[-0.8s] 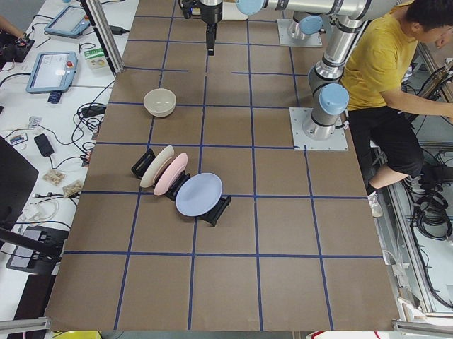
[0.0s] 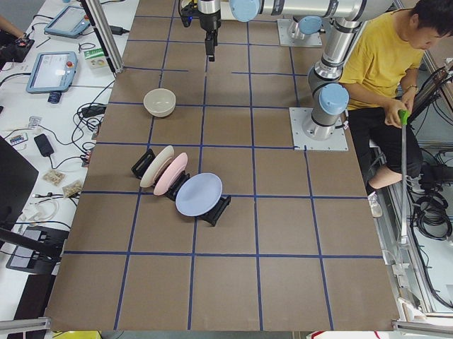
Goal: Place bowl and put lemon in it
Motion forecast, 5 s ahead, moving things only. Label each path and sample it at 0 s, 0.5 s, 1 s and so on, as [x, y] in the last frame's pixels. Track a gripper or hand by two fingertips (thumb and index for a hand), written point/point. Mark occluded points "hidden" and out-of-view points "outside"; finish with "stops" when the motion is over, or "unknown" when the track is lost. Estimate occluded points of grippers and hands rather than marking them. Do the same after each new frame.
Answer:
cream bowl: [160, 102] [160, 102] [160, 102] [160, 102] [160, 102] [164, 95] [171, 82] [178, 71] [186, 69] [195, 66] [202, 64]
yellow lemon: hidden hidden [196, 3] [196, 3] [196, 3] hidden hidden hidden hidden hidden [200, 13]
reacher stick with green handle: [404, 174] [393, 171] [383, 168] [385, 164] [387, 159] [388, 154] [388, 149] stops
right gripper: [212, 61]/[210, 57] [185, 86]/[183, 82] [160, 111]/[158, 107] [157, 115]/[156, 111] [156, 116]/[156, 112] [159, 108]/[161, 105] [166, 95]/[168, 93] [173, 84]/[175, 82] [181, 81]/[183, 79] [188, 79]/[191, 76] [196, 77]/[198, 73]
left gripper: outside outside outside outside [195, 4]/[197, 1] outside outside outside outside outside [199, 16]/[201, 10]
hand on the left: [406, 111]/[401, 125] [400, 120]/[395, 133] [396, 128]/[389, 141] [400, 124]/[392, 137] [403, 119]/[396, 131] [404, 118]/[398, 129] [402, 120]/[397, 129] [400, 121]/[397, 129] [400, 119]/[398, 127] [399, 117]/[400, 125] [399, 115]/[401, 123]
hand on the right: [403, 105]/[407, 114] [396, 110]/[401, 120] [389, 115]/[395, 125] [395, 112]/[399, 123] [402, 108]/[403, 119] [406, 108]/[406, 119] [408, 109]/[408, 123] [410, 110]/[409, 125] [408, 107]/[407, 121] [406, 104]/[405, 116] [405, 101]/[403, 112]

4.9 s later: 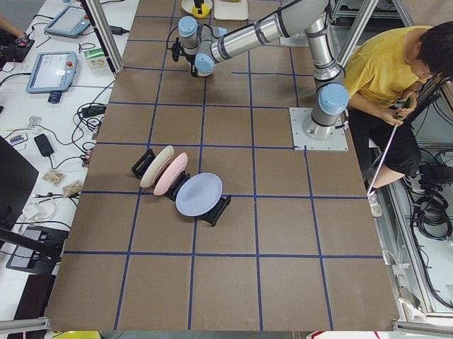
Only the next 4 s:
yellow lemon: [200, 10] [198, 29] [196, 47] [200, 57] [203, 63] stops
reacher stick with green handle: [389, 146] [388, 146] [387, 145] [383, 132] [381, 124] [380, 123] [380, 125] stops
right gripper: [195, 77]/[197, 73] [202, 74]/[202, 69] [210, 70]/[207, 65] [211, 65]/[209, 60] [211, 60]/[210, 56] [210, 56]/[209, 54] stops
left gripper: [200, 13]/[201, 7] [198, 33]/[198, 26] [197, 51]/[196, 45] [200, 60]/[201, 54] [201, 65]/[203, 58] [201, 65]/[202, 58] [200, 59]/[200, 53] outside outside
hand on the left: [399, 115]/[401, 124] [398, 114]/[400, 122] [397, 113]/[399, 122] [387, 122]/[385, 131] [381, 126]/[377, 136] stops
hand on the right: [405, 101]/[403, 112] [405, 100]/[402, 110] [404, 98]/[402, 107] [404, 84]/[401, 93] [404, 75]/[400, 85] [403, 73]/[400, 83] stops

